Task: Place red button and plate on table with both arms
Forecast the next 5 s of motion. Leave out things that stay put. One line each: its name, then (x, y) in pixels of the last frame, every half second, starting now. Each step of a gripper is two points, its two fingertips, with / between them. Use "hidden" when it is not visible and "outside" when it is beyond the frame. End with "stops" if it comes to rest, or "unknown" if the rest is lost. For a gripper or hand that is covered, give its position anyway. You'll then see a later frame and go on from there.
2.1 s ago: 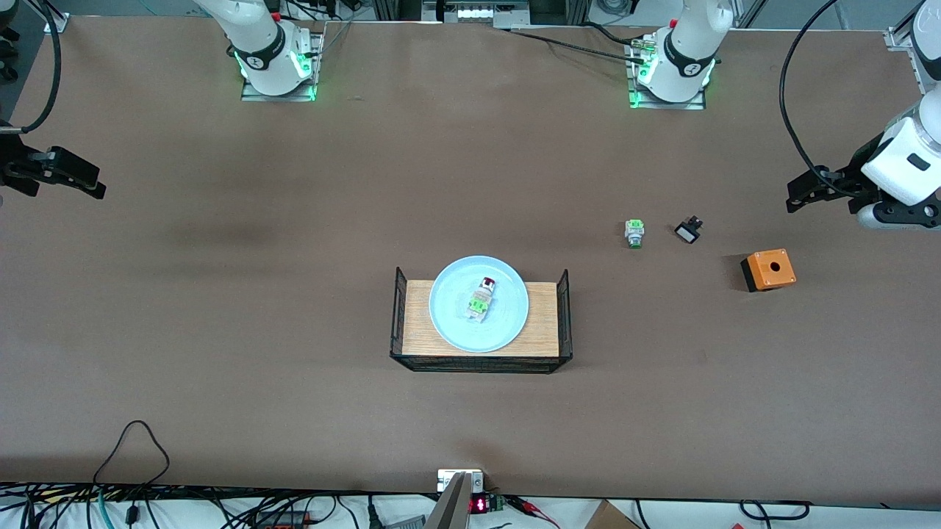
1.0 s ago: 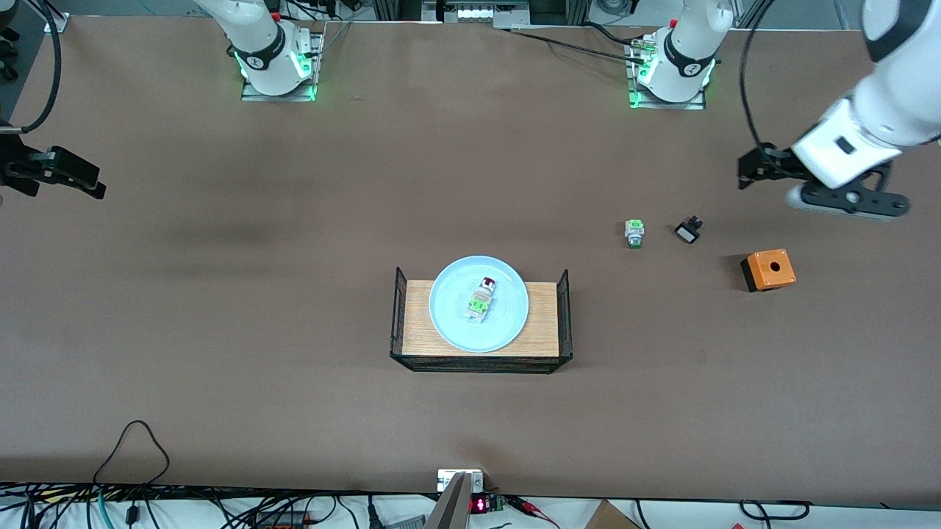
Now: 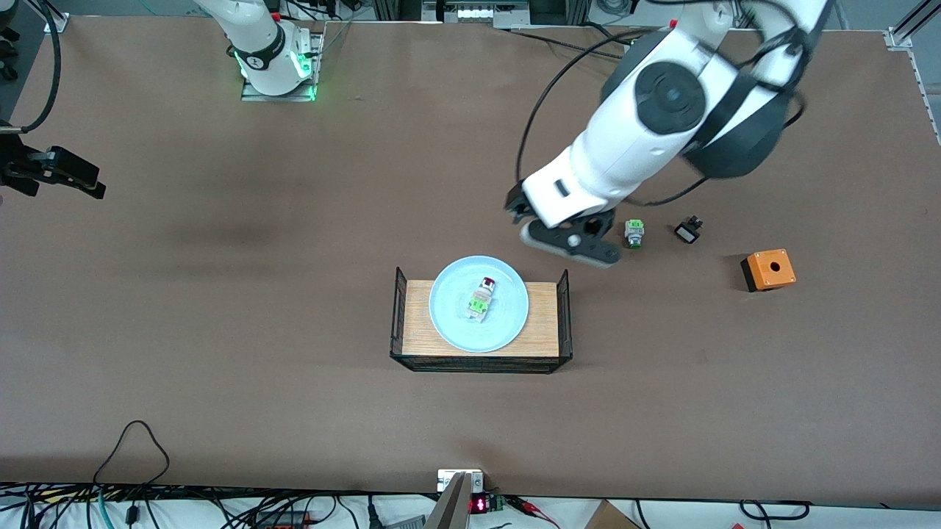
red push button with green and white body: (481, 300) (481, 300) (481, 300) (479, 300) (478, 300) hidden hidden (727, 296) (741, 313) (737, 315) (732, 315)
robot's left gripper: (518, 218)/(568, 234) (469, 258)/(515, 277) (454, 283)/(496, 305) (456, 286)/(495, 308) (466, 296)/(484, 306) (492, 281)/(513, 290) (609, 262)/(633, 269) (731, 292)/(752, 300) (729, 306)/(747, 314) stops
robot's right gripper: (39, 191)/(100, 193) (39, 191)/(100, 193) (39, 191)/(100, 193) (38, 190)/(99, 193) (38, 190)/(99, 193) (38, 190)/(99, 193) (37, 190)/(98, 193) (35, 191)/(96, 194) (52, 200)/(112, 202) (88, 207)/(146, 206) (179, 188)/(228, 204)

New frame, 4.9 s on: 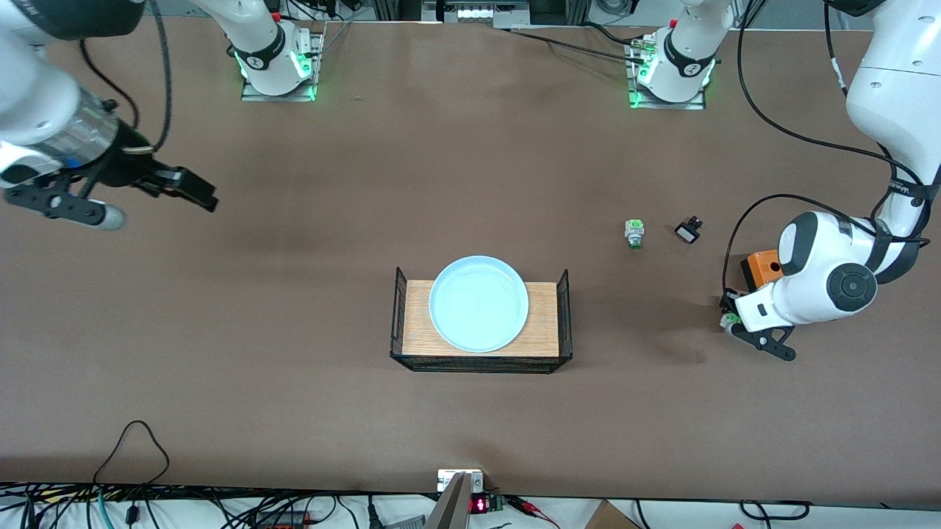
light blue plate: (479, 304) (479, 304) (479, 304) (479, 304) (479, 304) (479, 304) (479, 304) (479, 304) (482, 308) (495, 306) (490, 287)
robot's left gripper: (725, 309)/(741, 317) (722, 309)/(740, 318) (717, 308)/(755, 326) (745, 282)/(792, 301) (743, 222)/(799, 230) (753, 225)/(812, 226) (774, 209)/(831, 200) (765, 195)/(824, 191) stops
robot's right gripper: (161, 193)/(212, 206) (261, 173)/(309, 191) (346, 178)/(386, 205) (406, 214)/(438, 244) (424, 246)/(451, 278) (428, 257)/(453, 288) (439, 258)/(464, 288) (446, 268)/(459, 284) (455, 277)/(456, 278) (465, 272)/(467, 273) (467, 250)/(468, 251)

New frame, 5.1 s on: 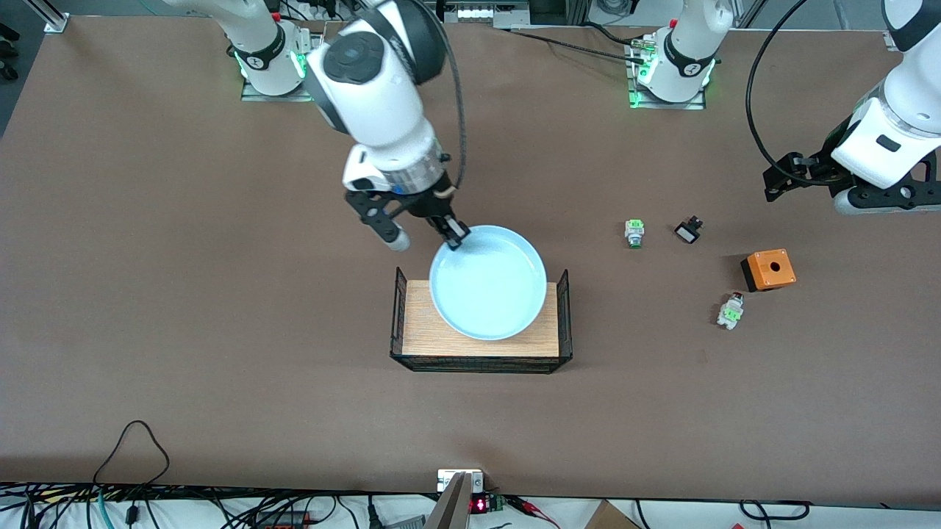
light blue plate: (488, 282) (392, 269) (305, 264) (241, 256) (227, 255) (235, 257) (241, 253) (247, 250) stops
robot's right gripper: (455, 246)/(456, 247) (344, 236)/(345, 237) (254, 242)/(256, 243) (189, 247)/(191, 247) (174, 252)/(176, 252) (185, 251)/(186, 251) (206, 247)/(207, 247) (202, 245)/(203, 244) (183, 244)/(209, 244) (111, 238)/(158, 239) (80, 220)/(135, 223)

